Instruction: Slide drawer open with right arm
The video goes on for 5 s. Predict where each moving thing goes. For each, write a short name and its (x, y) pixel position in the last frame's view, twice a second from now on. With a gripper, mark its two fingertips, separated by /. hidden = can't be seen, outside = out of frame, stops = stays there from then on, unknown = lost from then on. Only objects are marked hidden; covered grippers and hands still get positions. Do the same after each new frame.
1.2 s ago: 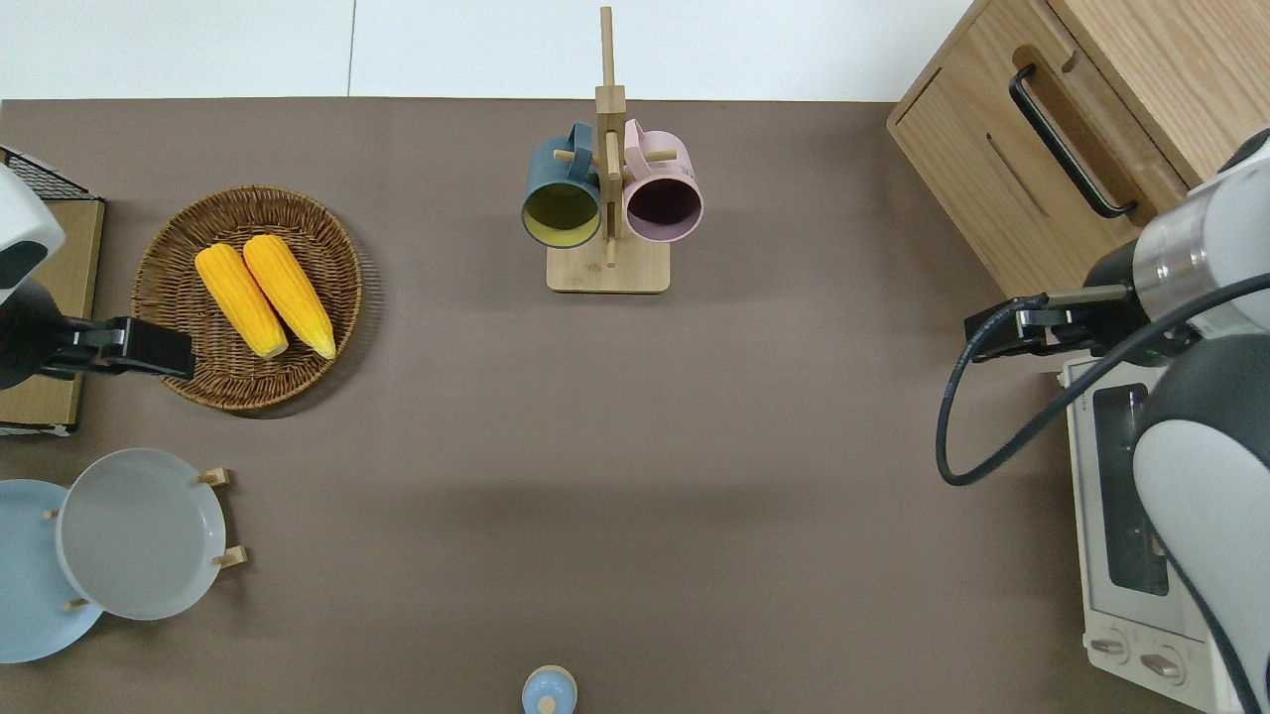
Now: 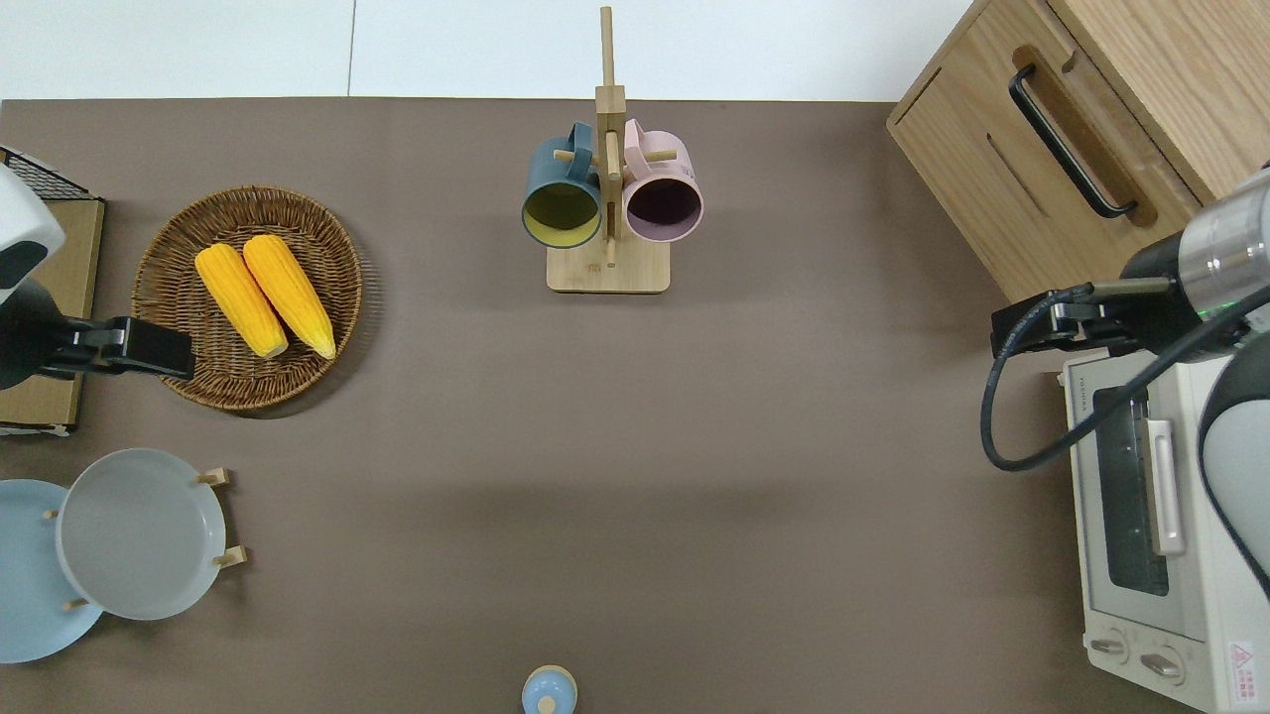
wooden drawer with black handle: (1197, 69) (1197, 69) (1197, 69) (1197, 69) (1197, 69) (1197, 69) (1197, 69) (1197, 69) (1197, 69) (1195, 70) (1170, 86)
right gripper: (992, 319)/(996, 347) (999, 307)/(1003, 332) (1006, 295)/(1010, 317) (1066, 254)/(1068, 277) (1219, 143)/(1202, 164) (1123, 109)/(1109, 130) (1080, 117)/(1070, 133) (1087, 107)/(1077, 126) (1090, 106)/(1080, 121) (1076, 119)/(1071, 129) (1047, 136)/(1043, 146)

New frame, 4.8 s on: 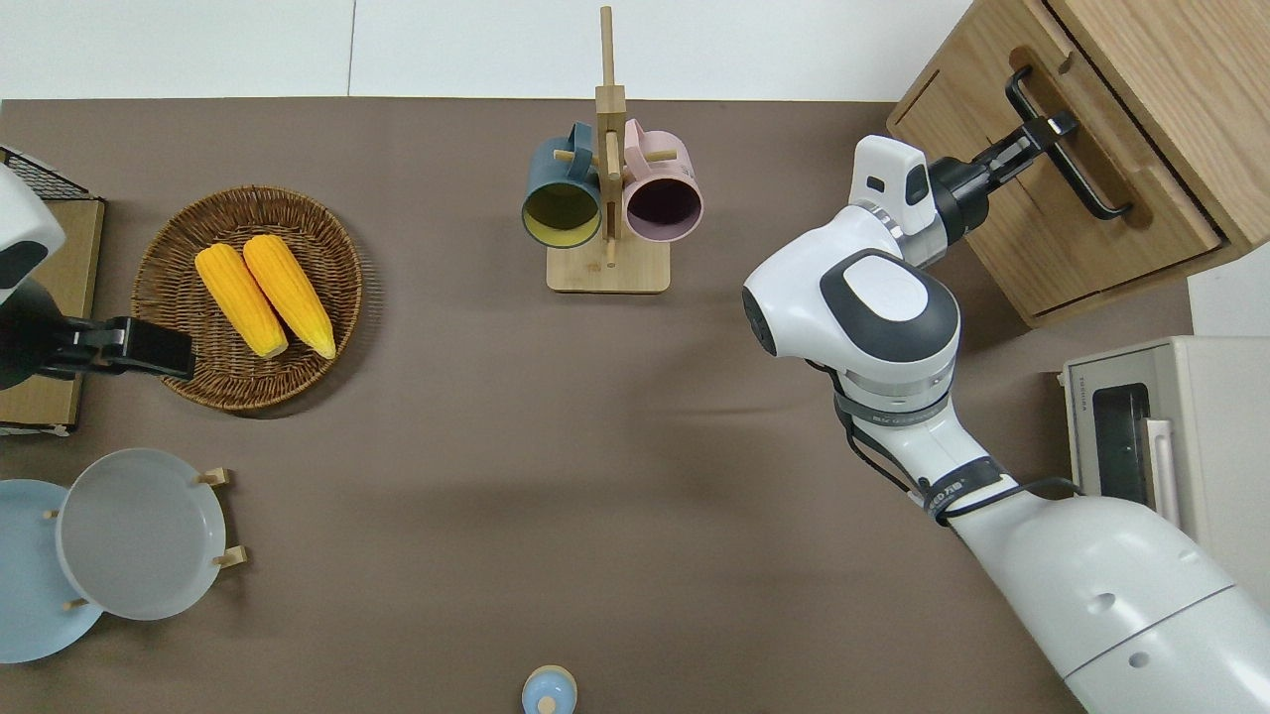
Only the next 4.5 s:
wooden drawer with black handle: (1193, 71) (1122, 114) (1044, 160) (1011, 180) stops
right gripper: (1072, 121)/(1068, 131) (994, 167)/(990, 177) (907, 216)/(905, 226) (870, 235)/(868, 246) (866, 234)/(863, 247) (857, 240)/(853, 255) (828, 278)/(822, 292) (867, 352)/(855, 368) (929, 371)/(929, 395) (904, 321)/(910, 343)

